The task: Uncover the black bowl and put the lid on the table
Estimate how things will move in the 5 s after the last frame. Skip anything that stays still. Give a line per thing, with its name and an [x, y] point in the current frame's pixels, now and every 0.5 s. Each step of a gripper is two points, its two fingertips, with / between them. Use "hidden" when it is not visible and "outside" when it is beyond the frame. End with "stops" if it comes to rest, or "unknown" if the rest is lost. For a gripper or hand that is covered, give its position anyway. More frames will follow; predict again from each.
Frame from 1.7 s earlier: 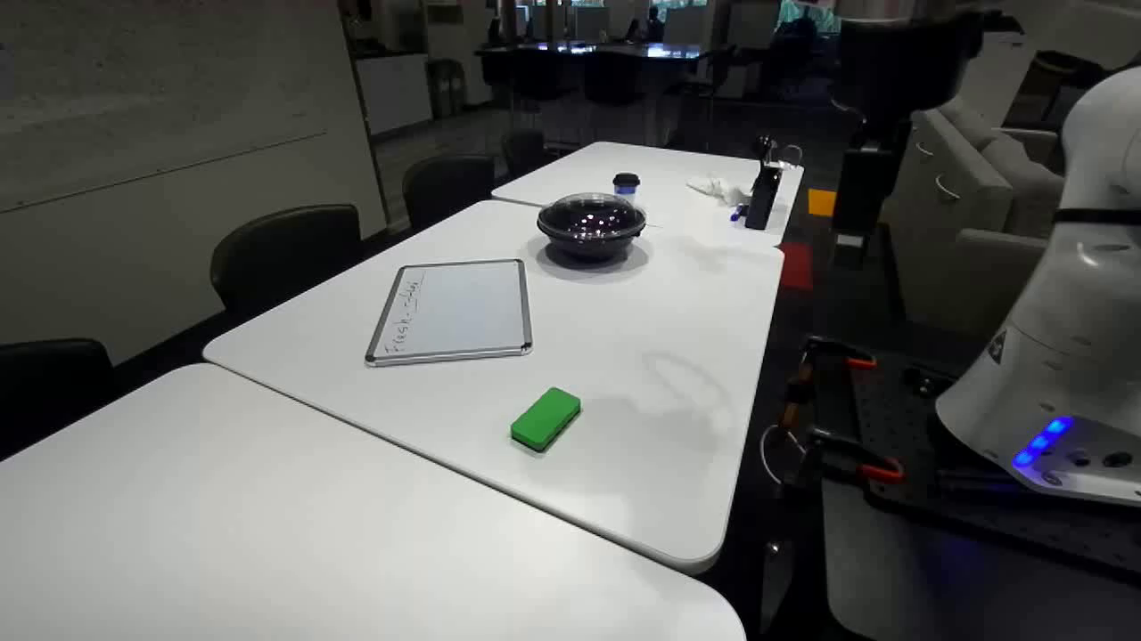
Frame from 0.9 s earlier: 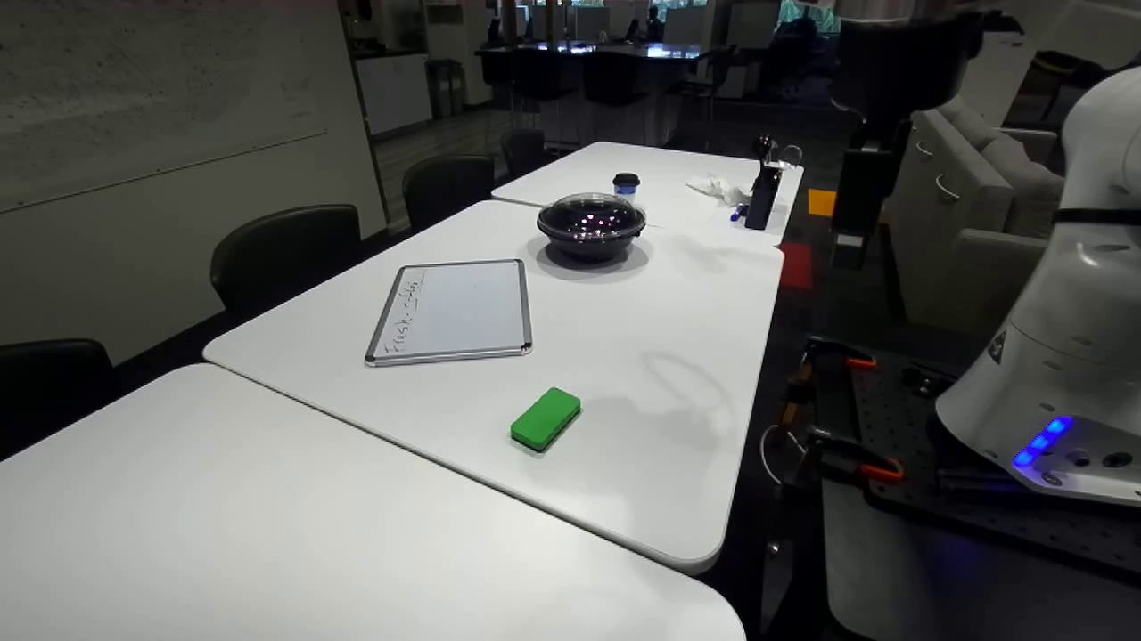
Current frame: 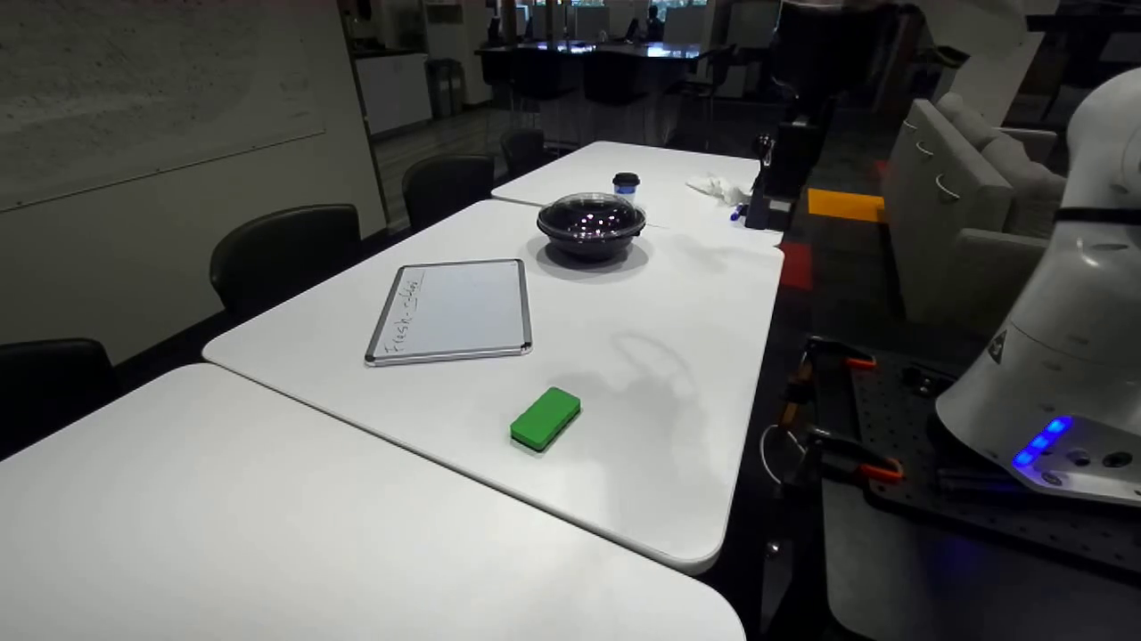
gripper: [794, 181]/[776, 228] [668, 170]/[653, 211] [623, 176]/[613, 214] [610, 154]/[600, 190] [586, 174]/[579, 201] [574, 194]/[567, 219] [576, 196]/[569, 221] [587, 210]/[581, 234] [588, 224]/[582, 246] stops

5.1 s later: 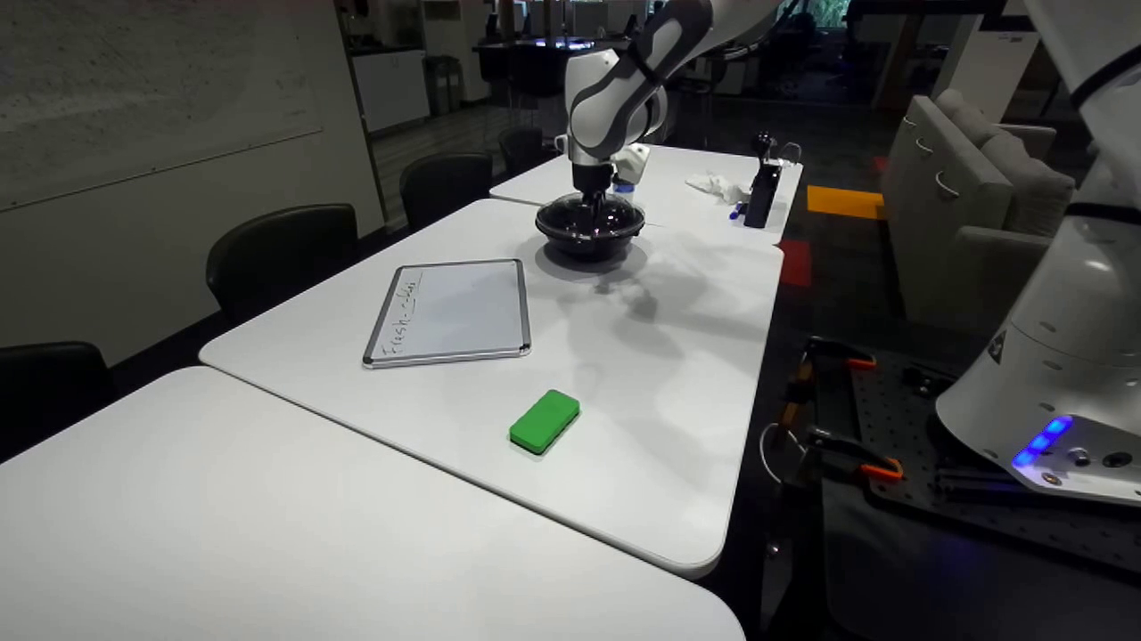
clear plastic lid: [590, 214] [592, 212] [597, 213] [603, 213] [602, 209] [597, 197] [601, 183] [616, 161] [629, 158] [650, 193] [667, 227]
gripper: [596, 227]/[588, 247] [595, 234]/[590, 245] [594, 237]/[591, 244] [594, 239]/[593, 242] [593, 232]/[592, 234] [587, 206]/[586, 208] [588, 181]/[586, 183] [598, 160]/[596, 163] [608, 165]/[606, 169] [622, 202]/[619, 206] [650, 248]/[647, 252]

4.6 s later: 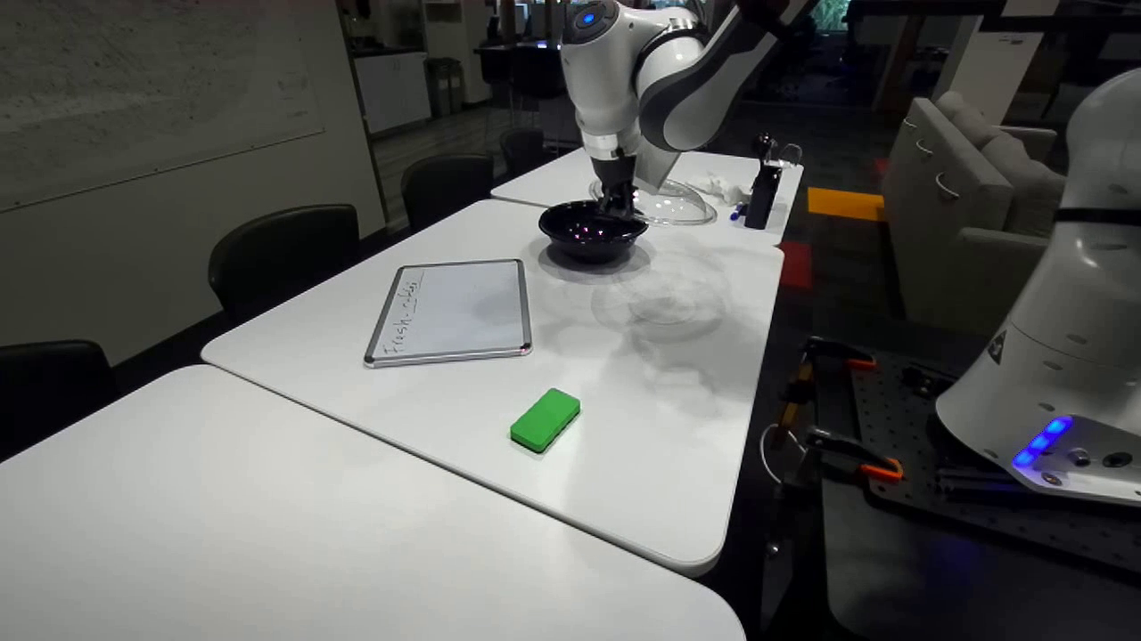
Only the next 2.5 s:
clear plastic lid: [654, 201] [670, 234] [686, 267] [691, 298] [680, 311] [676, 312]
gripper: [626, 213]/[624, 217] [655, 255]/[652, 259] [668, 285]/[666, 289] [656, 312]/[654, 316] [647, 311]/[636, 331] [637, 286]/[612, 321]

